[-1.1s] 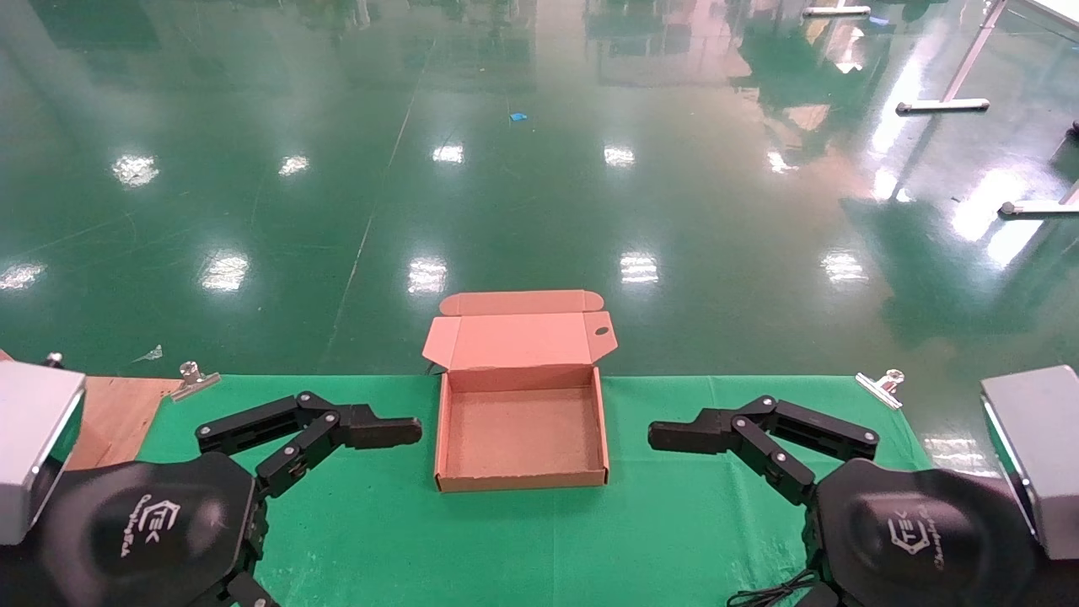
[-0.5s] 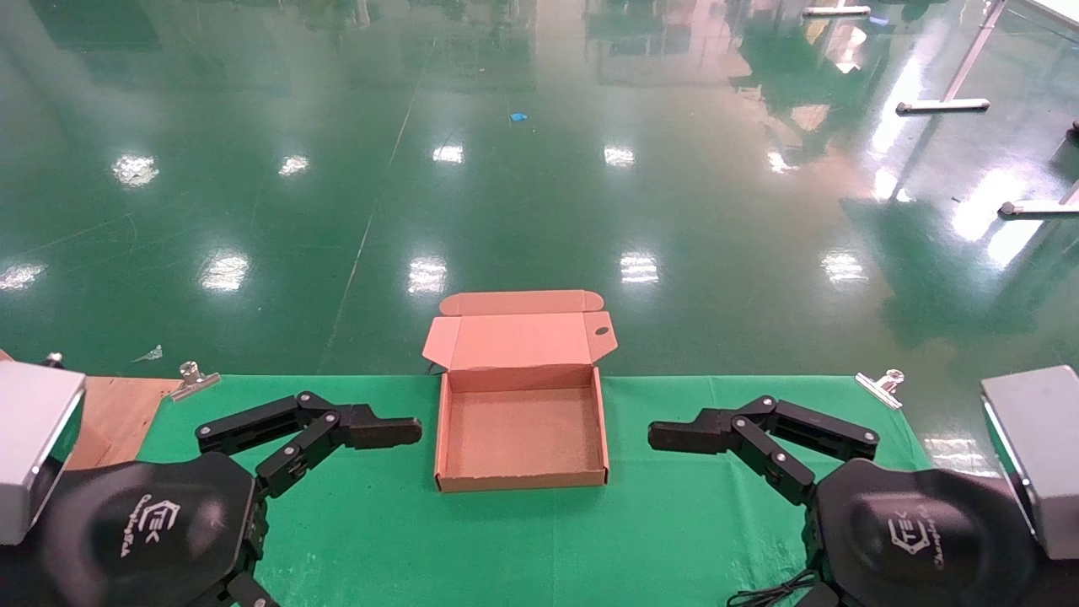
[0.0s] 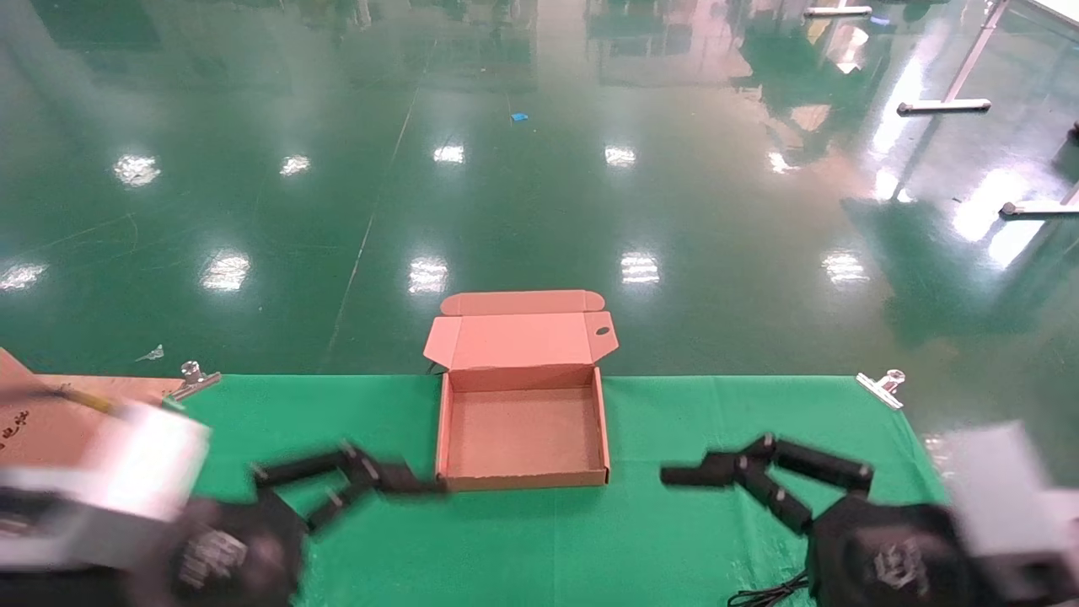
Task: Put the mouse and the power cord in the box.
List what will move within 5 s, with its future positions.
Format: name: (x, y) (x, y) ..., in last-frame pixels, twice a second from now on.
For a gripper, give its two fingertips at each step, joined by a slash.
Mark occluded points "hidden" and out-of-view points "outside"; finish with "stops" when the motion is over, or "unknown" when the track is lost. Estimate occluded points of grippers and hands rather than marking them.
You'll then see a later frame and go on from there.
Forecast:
black wired mouse: (764, 602) (764, 602) (764, 602) (764, 602) (763, 602) (761, 603) (759, 603) (725, 538) (669, 429) (636, 364) (637, 363)
black power cord: hidden hidden hidden hidden hidden hidden hidden hidden hidden (475, 277) (495, 300)
robot's left gripper: outside/(425, 514) outside/(328, 588) outside outside outside outside outside (284, 585)/(290, 568) (401, 376)/(406, 362) (448, 292)/(451, 278) (492, 313)/(494, 300)
robot's right gripper: outside/(673, 534) outside/(765, 581) outside/(773, 555) outside/(753, 563) outside/(752, 572) outside/(751, 588) outside/(753, 602) (733, 510)/(729, 500) (639, 368)/(635, 358) (589, 347)/(585, 338) (594, 342)/(590, 332)

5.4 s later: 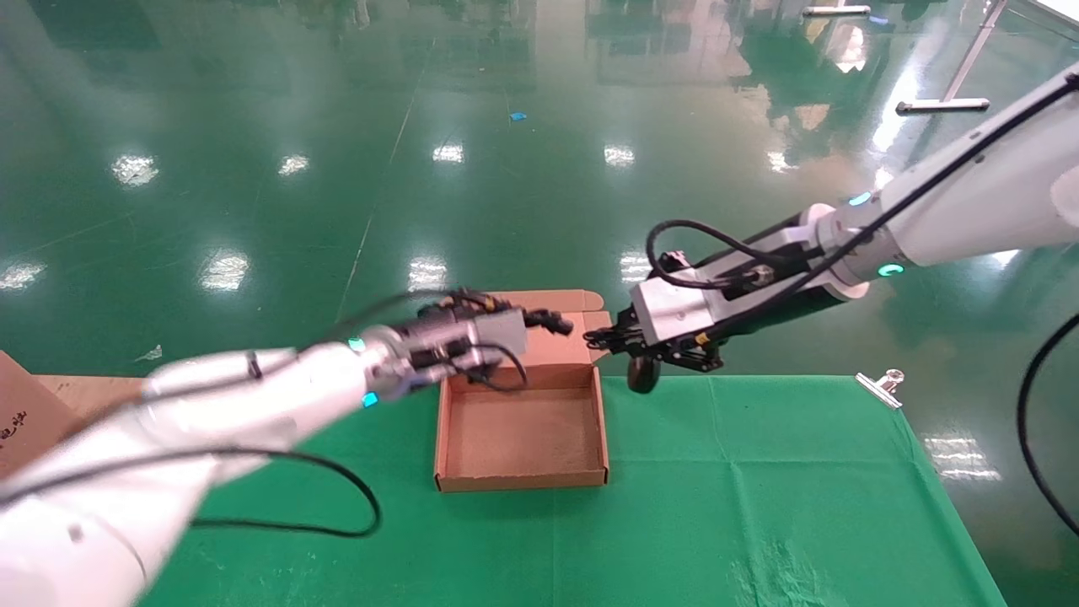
black wired mouse: (637, 363) (676, 411) (654, 423) (600, 432) (545, 440) (491, 449) (512, 447) stops
black power cord: (511, 319) (533, 413) (529, 415) (533, 413) stops
robot's left gripper: (518, 342)/(517, 330) (532, 411)/(531, 399) (527, 407)/(526, 388) (477, 393)/(472, 352) (384, 415)/(376, 341) (343, 437)/(333, 355) (342, 437)/(332, 355) (342, 437)/(332, 355) (357, 442)/(346, 357) (384, 456)/(372, 364) (398, 483)/(387, 378)
robot's right gripper: (622, 364)/(619, 355) (642, 392)/(639, 383) (619, 390)/(615, 381) (558, 364)/(555, 354) (479, 373)/(476, 364) (493, 439)/(490, 430) (516, 439)/(513, 431) (516, 439)/(511, 424) (509, 478)/(503, 438) (496, 524)/(505, 451) (518, 535)/(538, 444)

